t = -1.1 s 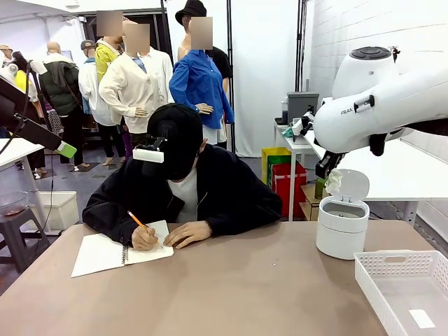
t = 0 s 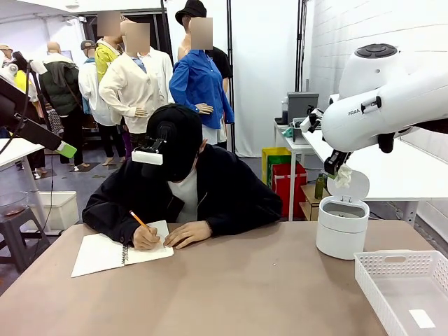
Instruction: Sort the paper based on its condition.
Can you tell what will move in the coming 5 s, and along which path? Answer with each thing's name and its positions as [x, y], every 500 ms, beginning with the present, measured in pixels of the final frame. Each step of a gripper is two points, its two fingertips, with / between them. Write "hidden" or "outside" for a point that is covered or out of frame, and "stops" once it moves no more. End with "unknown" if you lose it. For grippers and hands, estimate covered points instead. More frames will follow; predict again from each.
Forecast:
robot's right gripper: [340, 168]/[332, 177] [340, 167]/[331, 177] [345, 161]/[329, 179] [337, 163]/[319, 179] [342, 161]/[325, 179] [342, 161]/[325, 179] [334, 157]/[316, 174] [299, 140]/[281, 157] [275, 128]/[256, 140] [270, 125]/[251, 135] [270, 124]/[251, 135]

